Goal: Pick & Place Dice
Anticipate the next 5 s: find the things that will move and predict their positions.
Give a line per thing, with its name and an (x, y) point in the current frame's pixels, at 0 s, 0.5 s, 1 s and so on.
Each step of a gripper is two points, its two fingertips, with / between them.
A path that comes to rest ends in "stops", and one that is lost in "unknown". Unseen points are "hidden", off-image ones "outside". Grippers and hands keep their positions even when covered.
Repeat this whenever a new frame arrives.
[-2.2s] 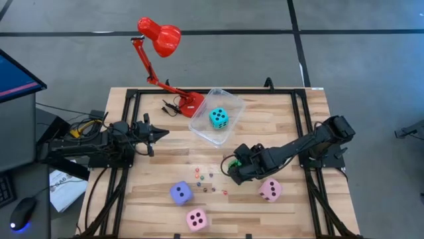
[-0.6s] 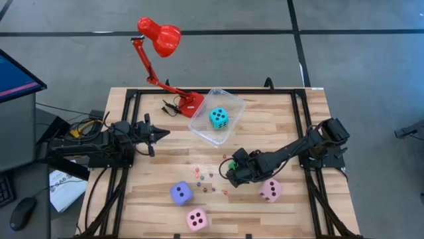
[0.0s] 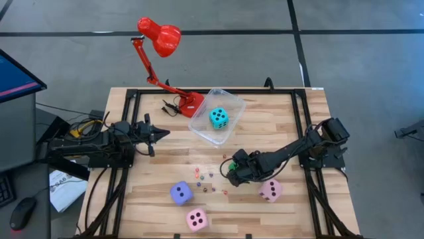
large green die: (237, 167) (237, 167) (237, 167) (237, 167) (240, 165) (241, 157) (231, 138) (220, 118) (216, 102) (213, 115) (210, 124)
right gripper: (233, 175)/(241, 158) (233, 175)/(241, 158) (233, 175)/(241, 158) (234, 175)/(241, 158) (236, 174)/(244, 156) (237, 166)/(245, 148) (228, 147)/(237, 130) (217, 127)/(226, 110) (213, 111)/(222, 93) (210, 124)/(217, 107) (207, 132)/(215, 115)

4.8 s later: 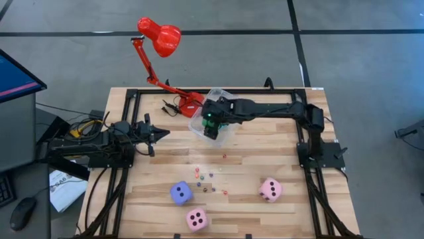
left gripper: (170, 132)/(170, 131) (170, 132)/(170, 131) (170, 132)/(170, 131) (170, 132)/(170, 131) (170, 132)/(170, 131) (170, 132)/(170, 131) (169, 128)/(169, 127) (175, 124)/(175, 123) (186, 120)/(186, 119) (198, 116)/(198, 114) (205, 118)/(205, 116)

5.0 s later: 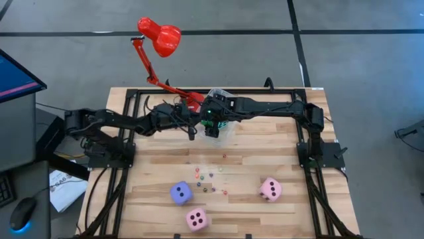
large green die: (208, 121) (209, 122) (209, 123) (208, 125) (207, 125) (207, 125) (214, 129) (218, 131) stops
left gripper: (205, 118)/(205, 116) (206, 119)/(206, 118) (206, 121)/(206, 120) (205, 122)/(205, 121) (198, 122)/(198, 121) (191, 125)/(191, 124) stops
right gripper: (207, 129)/(213, 113) (207, 130)/(213, 114) (207, 131)/(213, 115) (211, 133)/(213, 110) (212, 132)/(215, 106) (210, 133)/(215, 107) (210, 131)/(215, 105) (218, 126)/(224, 99) (220, 125)/(220, 96) (228, 123)/(228, 98) (238, 122)/(244, 104)

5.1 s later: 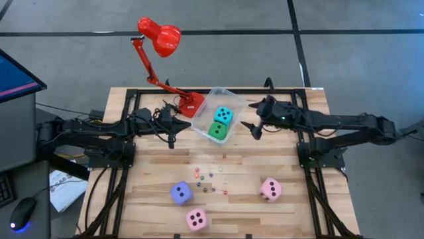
left gripper: (191, 125)/(191, 124) (191, 125)/(191, 124) (191, 124)/(191, 124) (192, 129)/(192, 128) (193, 136)/(193, 135) (193, 144)/(193, 143) (188, 158)/(189, 157) (183, 175)/(186, 173) (179, 178)/(188, 172) (175, 181)/(190, 172) (172, 185)/(192, 172)
right gripper: (240, 121)/(248, 105) (250, 118)/(260, 102) (257, 120)/(266, 105) (259, 121)/(268, 107) (260, 122)/(269, 108) stops

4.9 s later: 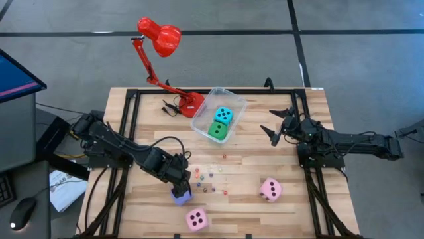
left gripper: (172, 184)/(191, 171) (172, 187)/(192, 174) (171, 190)/(193, 177) (171, 193)/(193, 181) (172, 196)/(194, 183) (170, 190)/(193, 179) (168, 186)/(193, 177) (167, 185)/(193, 180) (166, 185)/(194, 184) (167, 188)/(194, 188) (166, 179)/(195, 180)

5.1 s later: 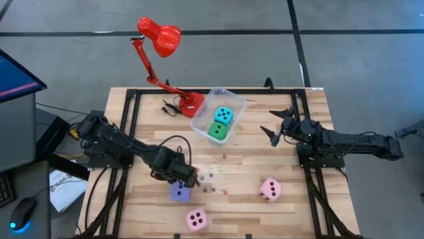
large purple die: (180, 191) (181, 191) (182, 191) (183, 191) (183, 187) (186, 167) (194, 130) (212, 101) (218, 98) (219, 103) (220, 103)
left gripper: (166, 177)/(195, 178) (167, 183)/(195, 184) (169, 188)/(196, 189) (170, 189)/(195, 190) (173, 185)/(193, 187) (176, 165)/(195, 169) (188, 135)/(198, 126) (213, 111)/(208, 92) (221, 106)/(211, 90) (223, 109)/(209, 89) (221, 103)/(206, 84)

